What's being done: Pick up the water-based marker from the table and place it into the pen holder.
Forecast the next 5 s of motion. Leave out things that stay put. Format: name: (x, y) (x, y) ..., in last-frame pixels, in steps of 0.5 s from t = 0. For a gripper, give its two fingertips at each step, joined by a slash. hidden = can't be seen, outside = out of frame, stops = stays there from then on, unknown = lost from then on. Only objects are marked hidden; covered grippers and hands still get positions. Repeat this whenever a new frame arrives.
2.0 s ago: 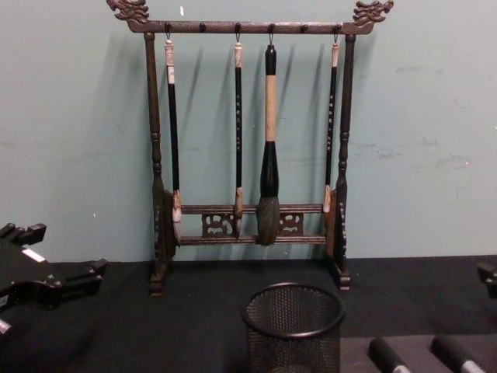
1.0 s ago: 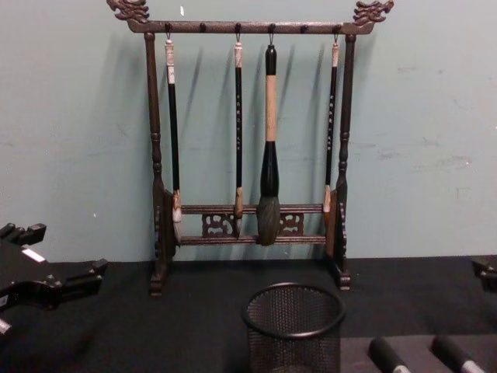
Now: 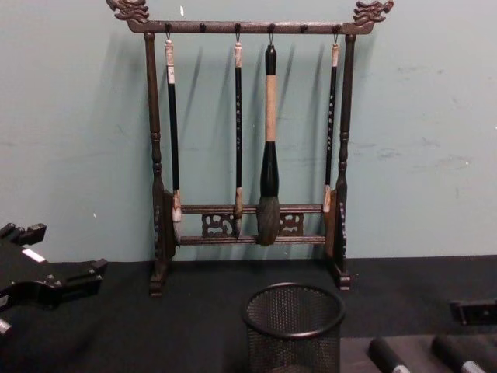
black and grey marker: (467, 364) (467, 364) (467, 364) (467, 364) (467, 364) (467, 364) (467, 364) (473, 364) (472, 347) (459, 299) (409, 233)
robot's right gripper: (458, 311)/outside (442, 333)/outside (435, 352)/(493, 334) (434, 359)/(492, 341) (436, 365)/(493, 347) (436, 366)/(494, 348) (440, 363)/(488, 348) (458, 358)/(473, 353) (457, 351)/(473, 346) (439, 281)/(454, 277) (374, 186)/(388, 182)

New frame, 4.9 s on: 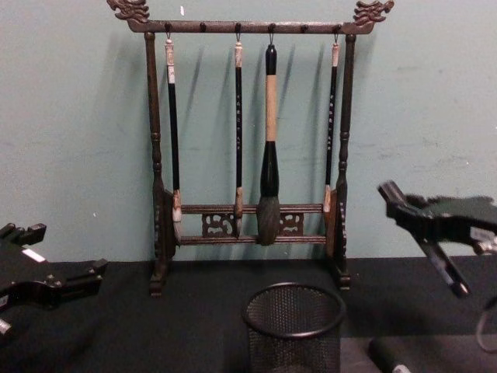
black and grey marker: (425, 240) (348, 204) (305, 213) (287, 230) (283, 247) (283, 251) (288, 265) (310, 322) (312, 326) stops
robot's right gripper: (393, 206)/(407, 202) (319, 168)/(332, 164) (269, 171)/(282, 166) (252, 191)/(265, 186) (246, 213)/(259, 207) (249, 215)/(261, 210) (246, 216)/(262, 209) (231, 221)/(272, 204) (228, 224)/(277, 202) (260, 194)/(312, 176) (306, 195)/(364, 182)

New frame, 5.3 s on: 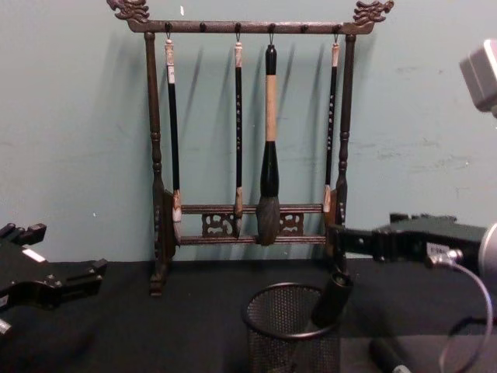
black and grey marker: (395, 365) (395, 365) (395, 365) (395, 365) (395, 365) (395, 365) (395, 365) (395, 365) (393, 367) (388, 368) (381, 330)
robot's right gripper: (336, 234)/(394, 220) (346, 292)/(405, 277) (349, 328)/(408, 313) (351, 352)/(410, 335) (354, 359)/(412, 341) (353, 365)/(411, 346) (352, 371)/(409, 352) (352, 371)/(409, 351) (361, 367)/(399, 354) (374, 363)/(388, 358) (374, 363)/(389, 358)

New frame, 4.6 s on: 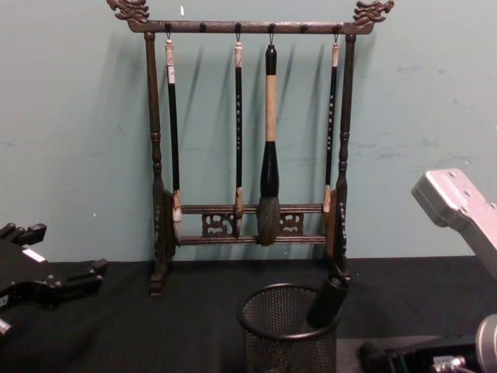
black and grey marker: (309, 330) (309, 330) (309, 330) (309, 330) (308, 332) (304, 333) (299, 334) stops
black and grey marker: (388, 368) (379, 321) (371, 273) (363, 225) (316, 185) (296, 190) (280, 203) (273, 215) (276, 226) (276, 235) (278, 241)
robot's right gripper: (374, 363)/(388, 358) (374, 362)/(388, 357) (360, 292)/(373, 287) (330, 189)/(343, 186) (282, 136)/(294, 135) (264, 146)/(276, 145) (241, 161)/(253, 160) (234, 171)/(246, 170) (234, 181)/(246, 180) (236, 194)/(248, 193) (238, 206)/(250, 204)

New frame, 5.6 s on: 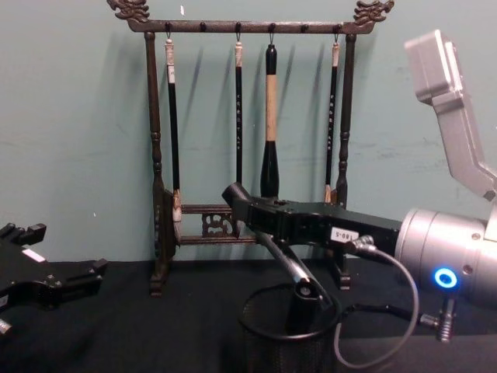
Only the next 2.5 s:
black and grey marker: (296, 335) (283, 331) (271, 327) (261, 324) stops
black and grey marker: (280, 248) (279, 276) (278, 305) (278, 328) stops
robot's right gripper: (239, 208)/(251, 206) (235, 207)/(252, 205) (221, 209)/(264, 203) (242, 196)/(293, 186) (342, 233)/(399, 212) (375, 288)/(434, 269)

